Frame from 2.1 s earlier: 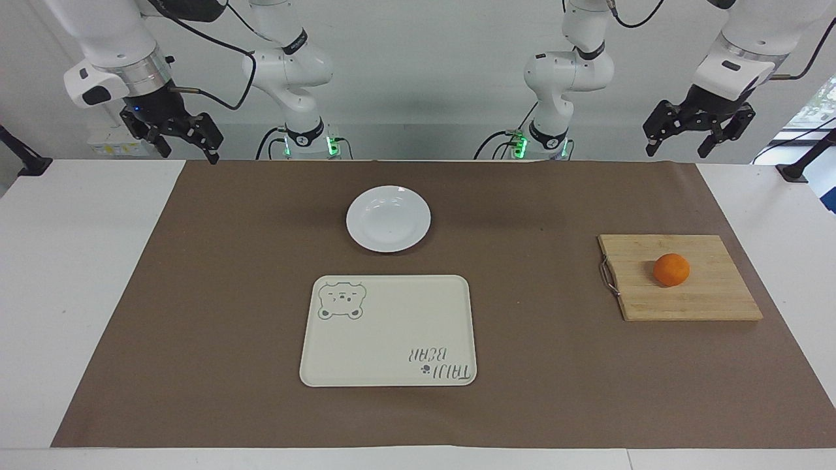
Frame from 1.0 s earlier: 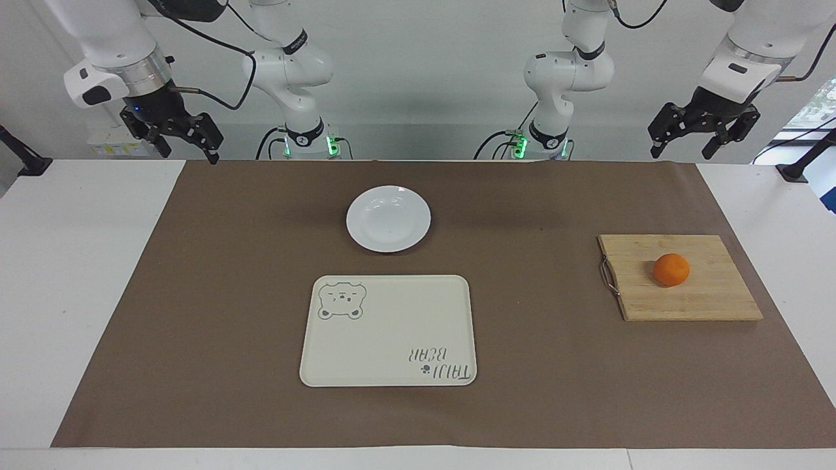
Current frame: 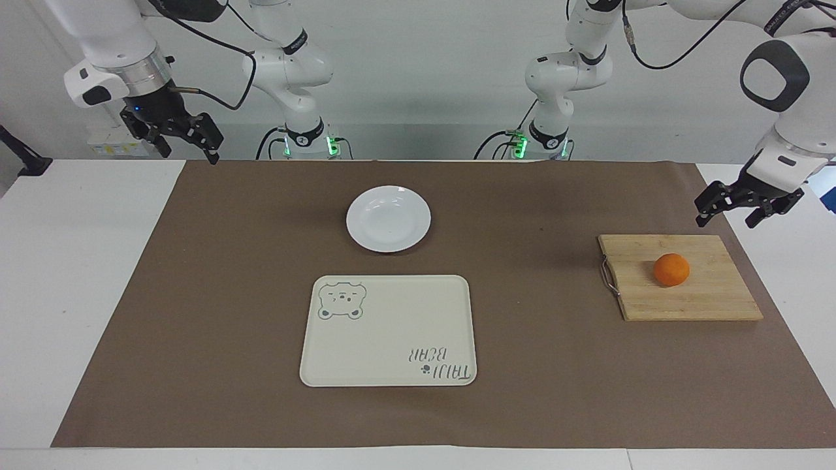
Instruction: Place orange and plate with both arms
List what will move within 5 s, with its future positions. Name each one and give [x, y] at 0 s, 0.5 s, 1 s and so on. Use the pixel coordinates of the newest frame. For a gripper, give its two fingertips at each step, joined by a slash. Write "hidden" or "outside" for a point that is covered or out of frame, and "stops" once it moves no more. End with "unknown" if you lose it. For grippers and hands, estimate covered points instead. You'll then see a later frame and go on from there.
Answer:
orange: [671, 269] [671, 269] [671, 269] [671, 269] [673, 269] [682, 260] [690, 245] [636, 243] [553, 231] [478, 222] [414, 217]
robot's left gripper: [704, 223]/[750, 223] [685, 257]/[726, 259] [666, 268]/[704, 271] [657, 271]/[693, 273] [655, 274]/[684, 275] [672, 270]/[703, 271] [673, 249]/[706, 248] [618, 248]/[651, 245] [534, 238]/[566, 235] [450, 223]/[481, 221] [396, 222]/[425, 221]

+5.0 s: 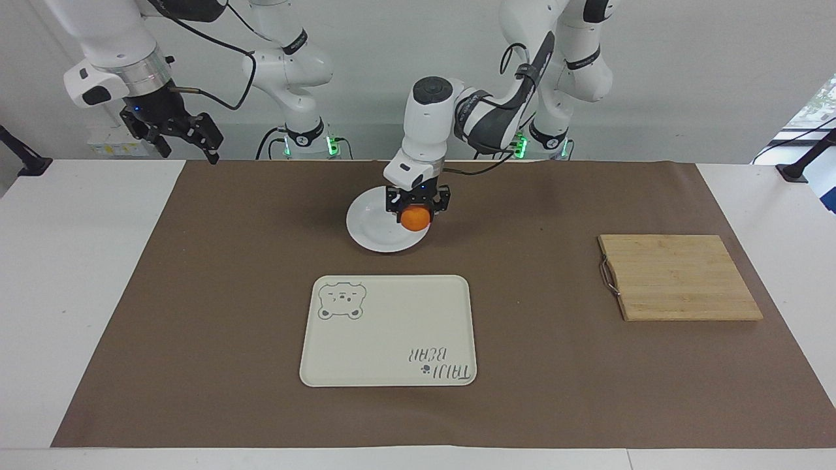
orange: [415, 217] [398, 217] [391, 216] stops
robot's left gripper: [399, 222]/[428, 222] [381, 222]/[408, 221] [373, 221]/[403, 220] [405, 218]/[440, 215] [501, 244]/[540, 240] [594, 229]/[636, 231] [639, 192]/[685, 194] stops
robot's right gripper: [169, 153]/[213, 160] [169, 153]/[213, 160] [169, 153]/[213, 160] [169, 153]/[213, 160] [169, 153]/[213, 160] [182, 155]/[227, 160] [251, 191]/[291, 187] [303, 218]/[333, 205] [333, 227]/[357, 214] [342, 232]/[366, 219] [349, 230]/[370, 218]

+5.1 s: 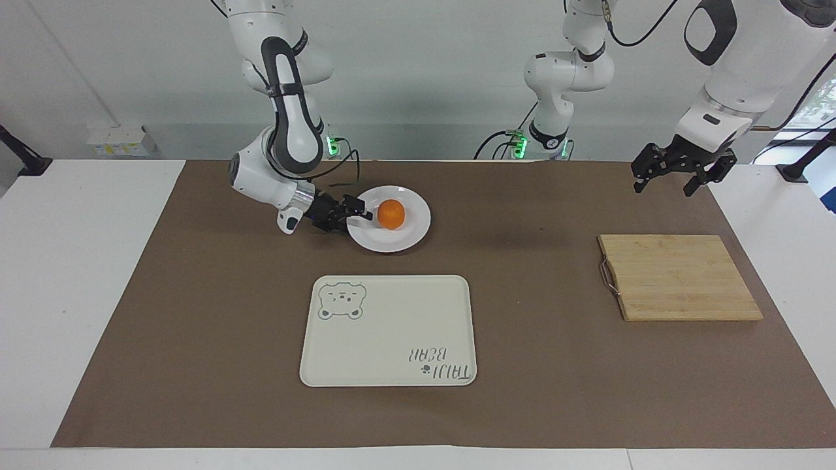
orange: [391, 214] [393, 215] [402, 222] [402, 234] [401, 242] [387, 270] [373, 302] [380, 319] [382, 322] [378, 325] [375, 324]
white plate: [388, 218] [392, 218] [397, 217] [397, 219] [400, 228] [394, 257] [392, 293] [396, 313] [397, 317] stops
robot's right gripper: [350, 230]/[370, 218] [357, 228]/[369, 222] [364, 224]/[365, 223] [360, 228]/[361, 227] [366, 234]/[367, 233] [355, 264]/[356, 263] [349, 300]/[350, 299] [355, 318]/[356, 317] [355, 321]/[356, 321] [355, 323]/[356, 323] [335, 327]/[352, 319]

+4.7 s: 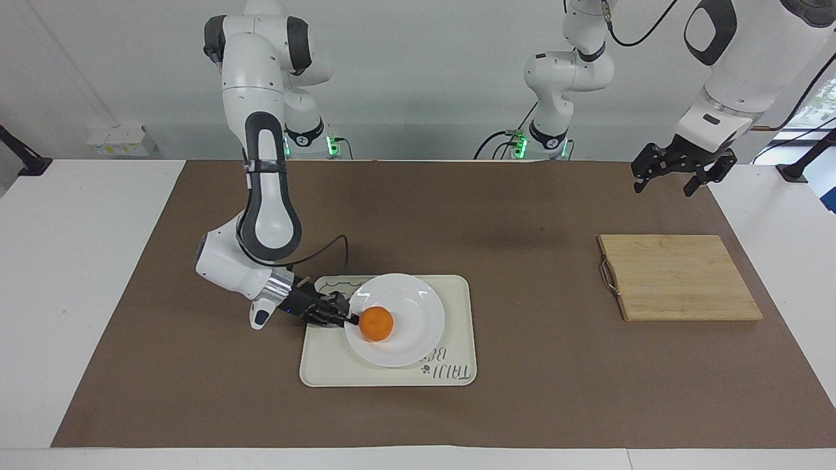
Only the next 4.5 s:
robot's right gripper: [349, 325]/[356, 321] [312, 326]/[339, 314] [253, 307]/[292, 298] [220, 250]/[260, 252] [179, 193]/[222, 197] [176, 159]/[223, 162] [184, 156]/[231, 157] stops

